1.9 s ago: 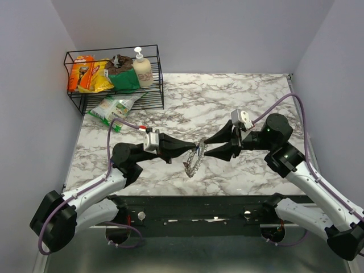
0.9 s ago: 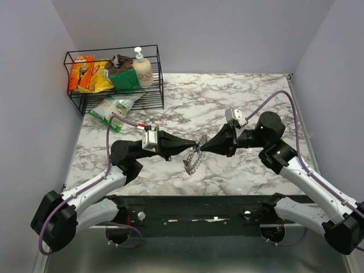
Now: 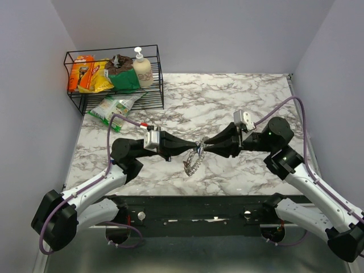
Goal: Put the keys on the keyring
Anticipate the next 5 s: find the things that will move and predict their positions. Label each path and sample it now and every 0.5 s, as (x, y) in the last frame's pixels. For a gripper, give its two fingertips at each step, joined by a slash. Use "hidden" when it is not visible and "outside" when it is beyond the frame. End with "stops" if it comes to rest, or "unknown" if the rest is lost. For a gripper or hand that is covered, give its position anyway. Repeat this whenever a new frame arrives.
robot's right gripper: (204, 147)/(204, 142) (203, 146)/(203, 141) (203, 147)/(203, 145) (203, 147)/(203, 147) (203, 147)/(203, 147) (202, 148)/(202, 148) (201, 148)/(201, 148) (200, 149)/(200, 149) (201, 151)/(201, 145) (204, 152)/(204, 141) (201, 147)/(200, 140)

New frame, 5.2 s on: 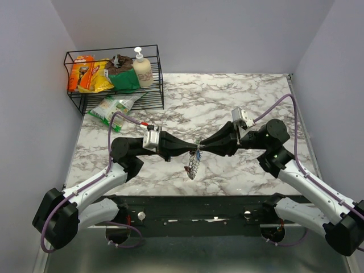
robot's left gripper: (198, 146)/(198, 146) (197, 146)/(197, 146) (198, 137)/(198, 148) (193, 129)/(194, 142) (190, 137)/(191, 146) (193, 139)/(194, 146) (196, 141)/(197, 145) (197, 144)/(197, 144) (196, 149)/(196, 149) (198, 144)/(198, 144) (196, 143)/(196, 143)
robot's right gripper: (200, 146)/(200, 142) (200, 146)/(200, 146) (200, 144)/(200, 144) (196, 139)/(196, 139) (196, 139)/(196, 139) (197, 144)/(197, 144) (197, 144)/(197, 144) (197, 144)/(197, 144) (199, 141)/(200, 131) (204, 139)/(207, 128) (204, 147)/(204, 136)

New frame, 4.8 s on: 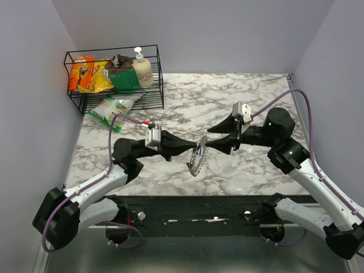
robot's right gripper: (205, 143)/(207, 130) (204, 147)/(203, 140) (203, 144)/(203, 143) stops

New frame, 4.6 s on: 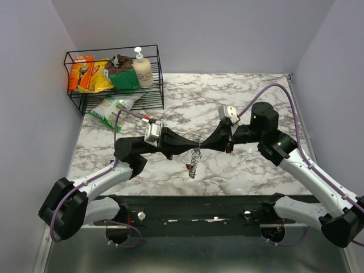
robot's left gripper: (199, 144)/(199, 144) (198, 144)/(198, 144) (197, 144)/(197, 144) (197, 144)/(197, 144) (197, 144)/(197, 144) (197, 144)/(197, 144) (196, 134)/(197, 144) (191, 139)/(192, 150) (194, 146)/(194, 153) (198, 148)/(198, 148) (197, 149)/(197, 149)
robot's right gripper: (200, 145)/(200, 145) (201, 147)/(201, 143) (207, 152)/(208, 138) (204, 150)/(203, 138) (200, 150)/(199, 143) (198, 147)/(198, 147) (197, 146)/(197, 146) (197, 148)/(197, 148) (197, 150)/(197, 150) (197, 150)/(197, 150) (200, 148)/(201, 139)

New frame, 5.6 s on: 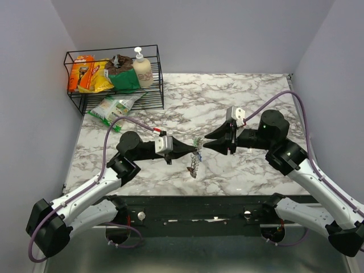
robot's right gripper: (203, 145)/(204, 137) (201, 147)/(201, 141) (200, 149)/(200, 144) (200, 149)/(200, 143) (198, 146)/(198, 143) (197, 146)/(197, 144) (197, 148)/(197, 145) (198, 150)/(198, 146) (206, 151)/(206, 143) (206, 151)/(207, 141) (204, 155)/(207, 135)

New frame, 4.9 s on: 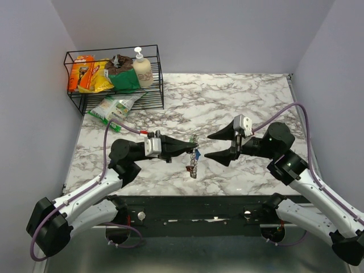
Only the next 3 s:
metal keyring disc with tagged keys: (194, 157) (196, 148) (202, 138) (201, 141) (199, 142) stops
robot's left gripper: (197, 145)/(197, 145) (199, 134)/(199, 134) (204, 124)/(204, 124) (201, 128)/(201, 128) (190, 139)/(197, 147) (176, 123)/(192, 134) (164, 118)/(183, 124)
robot's right gripper: (204, 154)/(207, 136) (207, 148)/(216, 128) (209, 144)/(220, 125) (208, 145)/(219, 127) (207, 147)/(218, 130) stops

